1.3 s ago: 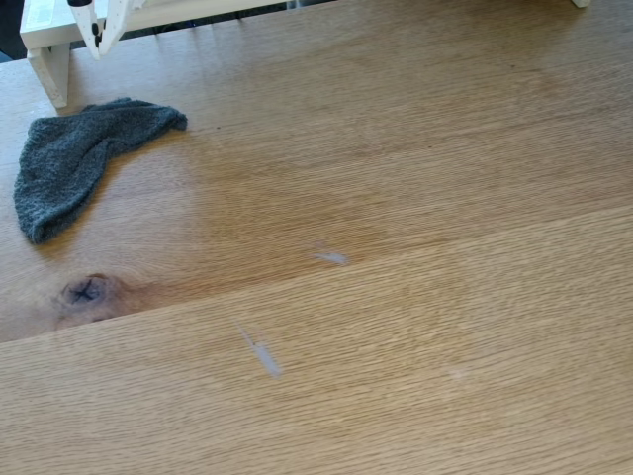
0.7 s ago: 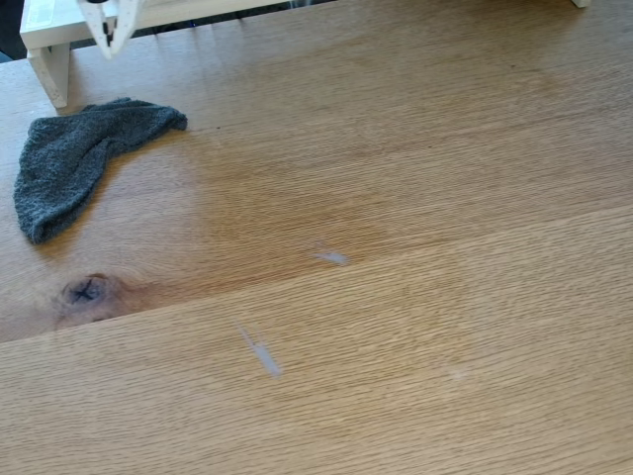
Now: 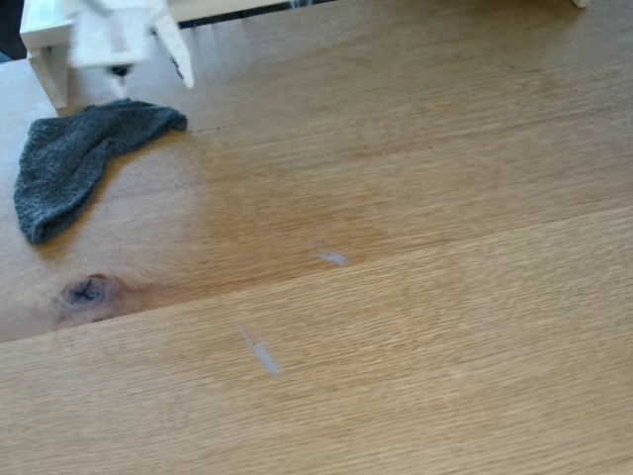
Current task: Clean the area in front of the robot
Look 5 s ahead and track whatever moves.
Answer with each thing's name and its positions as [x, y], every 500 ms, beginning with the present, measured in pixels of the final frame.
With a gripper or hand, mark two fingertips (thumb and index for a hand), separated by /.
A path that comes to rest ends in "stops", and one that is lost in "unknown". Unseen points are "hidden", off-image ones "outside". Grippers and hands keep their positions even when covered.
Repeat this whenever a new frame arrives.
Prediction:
dark grey cloth: [81, 158] [81, 158] [81, 157] [107, 158] [235, 165] [364, 172] [330, 226] [294, 254] [315, 223] [361, 248] [341, 293]
white robot gripper: [122, 98]/[191, 88] [91, 124]/[151, 113] [60, 150]/[111, 138] [64, 172]/[105, 159] [205, 184]/[234, 160] [346, 195]/[363, 162] [301, 248]/[326, 221] [259, 271]/[290, 250] [285, 232]/[314, 210] [322, 269]/[348, 236] [301, 324]/[325, 290]
human hand: outside outside outside outside outside outside outside [623, 117]/[631, 131] outside outside [613, 163]/[631, 198]

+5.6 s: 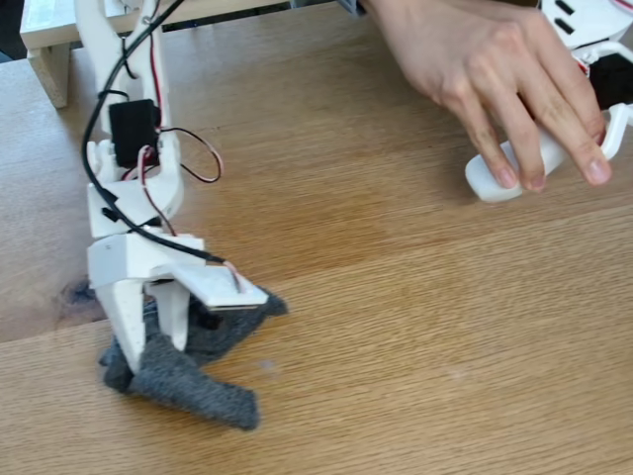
dark grey cloth: [188, 354] [174, 356] [231, 336] [278, 325] [323, 296] [365, 240] [348, 261] [309, 312] [279, 328] [222, 341] [265, 326]
white robot gripper: [136, 373]/[180, 350] [131, 371]/[169, 345] [185, 348]/[235, 333] [254, 333]/[299, 316] [309, 301]/[348, 280] [344, 243]/[374, 219] [313, 260]/[349, 230] [265, 312]/[308, 279] [240, 333]/[279, 308] [183, 340]/[230, 332] [227, 331]/[267, 317]

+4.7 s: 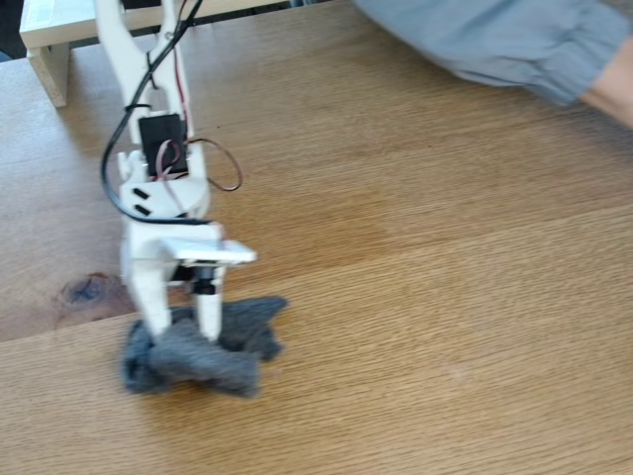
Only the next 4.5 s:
dark grey cloth: [200, 346] [309, 312] [332, 272] [229, 223] [125, 174] [65, 146] [69, 148] [73, 151] stops
white robot gripper: [160, 343]/[211, 341] [271, 324]/[305, 301] [295, 290]/[321, 259] [191, 236]/[220, 213] [86, 183]/[118, 167] [44, 139]/[74, 129] [94, 110]/[115, 101] [145, 81]/[156, 74] [170, 62]/[177, 57] [177, 53]/[183, 47]

